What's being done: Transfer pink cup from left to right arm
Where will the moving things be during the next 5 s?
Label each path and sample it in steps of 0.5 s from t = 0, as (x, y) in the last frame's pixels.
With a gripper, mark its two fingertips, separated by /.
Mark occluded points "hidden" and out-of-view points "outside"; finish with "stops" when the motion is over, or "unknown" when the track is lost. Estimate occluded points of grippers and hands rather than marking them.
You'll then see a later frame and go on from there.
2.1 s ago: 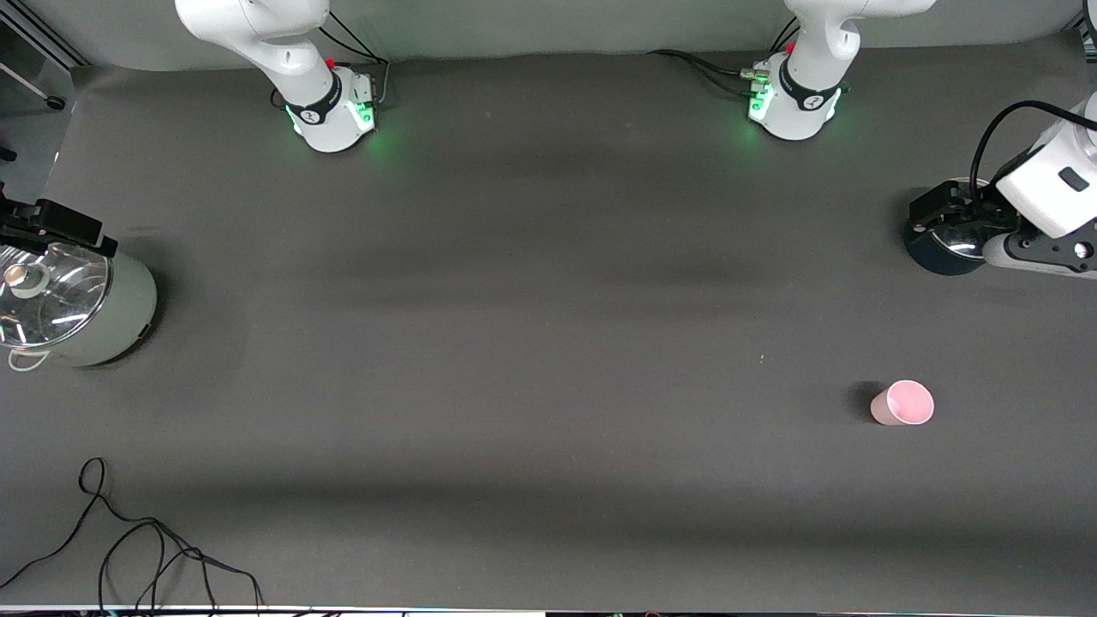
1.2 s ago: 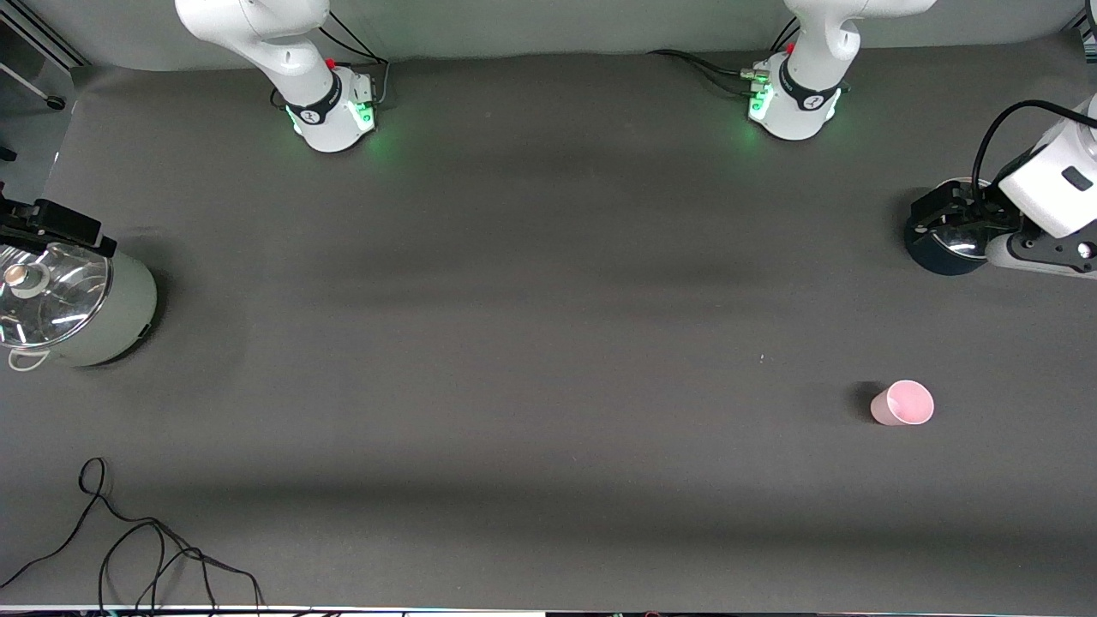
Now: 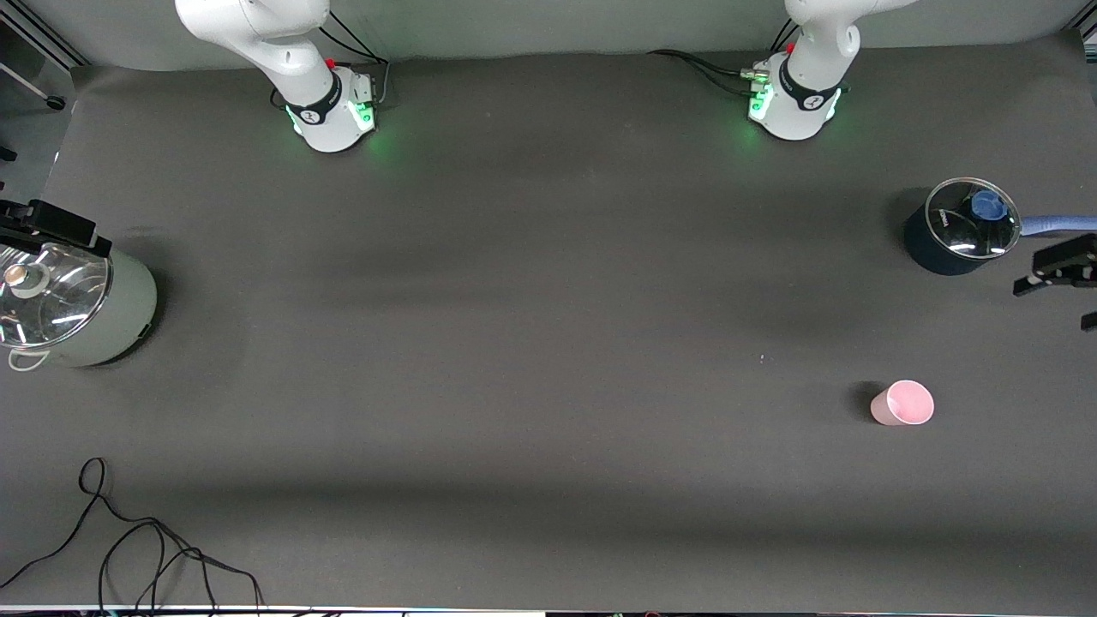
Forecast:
pink cup: (902, 403) (902, 403) (902, 403) (902, 403) (902, 403) (902, 403) (902, 403) (902, 403) (900, 405) (898, 412) (872, 442)
robot's left gripper: (1016, 291)/(1079, 323) (1006, 334)/(1046, 378) (966, 357)/(992, 405) (938, 367)/(966, 410) (923, 369)/(950, 411) (908, 370)/(935, 413) (889, 380)/(915, 423) (878, 385)/(904, 427) (879, 395)/(896, 424) (876, 403)/(895, 433) (865, 438)/(886, 471)

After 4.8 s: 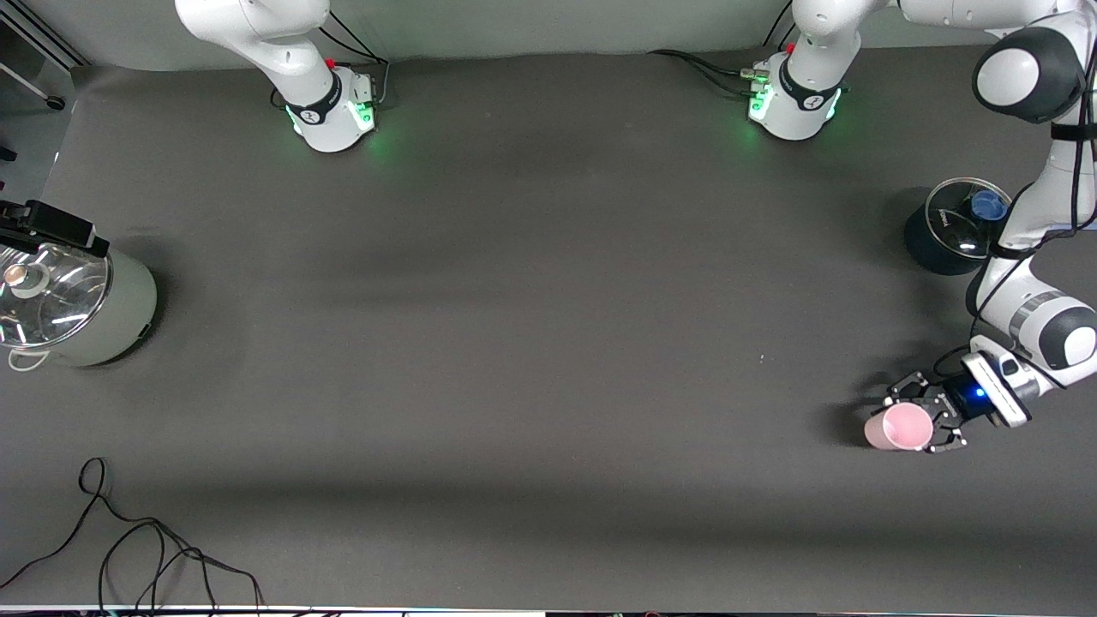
pink cup: (898, 427) (841, 460) (755, 453) (638, 399) (575, 345) (526, 303) (525, 302) (528, 304) stops
robot's left gripper: (875, 418)/(894, 449) (833, 453)/(856, 487) (733, 457)/(761, 493) (622, 385)/(645, 420) (543, 309)/(563, 344) (520, 292)/(541, 329) (520, 291)/(541, 328) (521, 292)/(543, 329) stops
robot's right gripper: (40, 247)/(103, 251) (42, 248)/(105, 251) (51, 249)/(113, 254) (113, 249)/(162, 273) (192, 270)/(214, 316) (316, 260)/(331, 314) (421, 239)/(430, 299) (500, 249)/(509, 309) (515, 254)/(522, 313) (524, 264)/(532, 320) (531, 289)/(532, 301)

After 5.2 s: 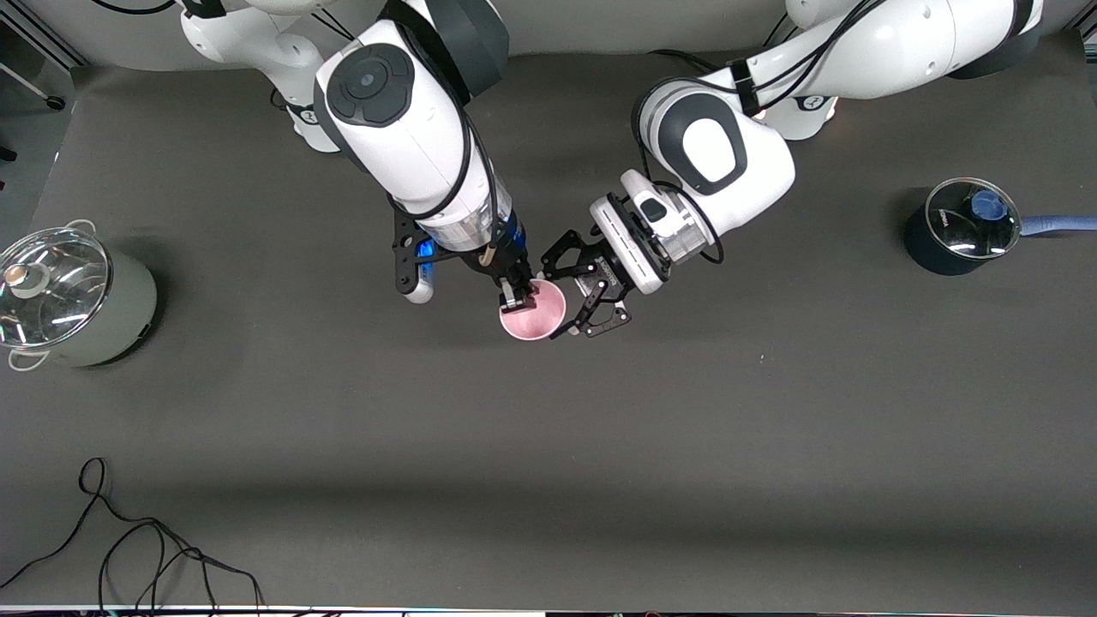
pink cup: (533, 310) (531, 309) (528, 312) (526, 312) (483, 319) (382, 321) (294, 320) (239, 335) (253, 347) (274, 354) (287, 360)
robot's left gripper: (527, 298)/(549, 335) (527, 297)/(552, 337) (529, 288)/(562, 342) (585, 328)/(625, 378) (642, 362)/(686, 406) (699, 398)/(745, 435) (749, 411)/(793, 449) (758, 412)/(798, 453) (783, 397)/(812, 443) (847, 371)/(868, 420) (902, 353)/(926, 404)
robot's right gripper: (532, 292)/(533, 297) (532, 292)/(532, 297) (528, 295)/(529, 300) (528, 295)/(528, 301) (500, 305)/(502, 310) (370, 306)/(374, 310) (260, 312)/(265, 315) (217, 334)/(222, 335) (236, 350)/(240, 351) (258, 354)/(262, 355) (269, 358)/(274, 359)

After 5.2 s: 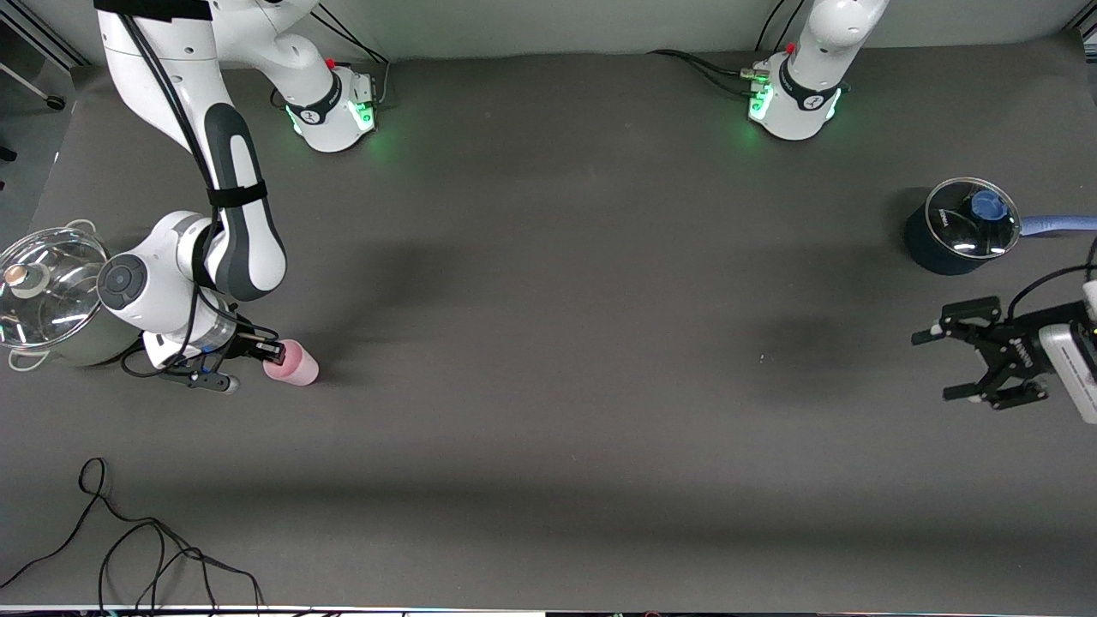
robot's left gripper: (912, 343)/(941, 393) (929, 321)/(977, 358) (934, 314)/(994, 334) (943, 292)/(1013, 297) (940, 272)/(1016, 276) (944, 259)/(1025, 263) (925, 245)/(1004, 251) (929, 241)/(1006, 249) (917, 231)/(991, 241) stops
robot's right gripper: (264, 357)/(278, 360) (250, 354)/(286, 362) (203, 333)/(240, 341) (99, 266)/(153, 275) (44, 228)/(103, 238) (42, 227)/(102, 238) (31, 225)/(87, 237) (56, 227)/(119, 231) (74, 226)/(137, 228) (79, 228)/(146, 228) (99, 242)/(166, 240)

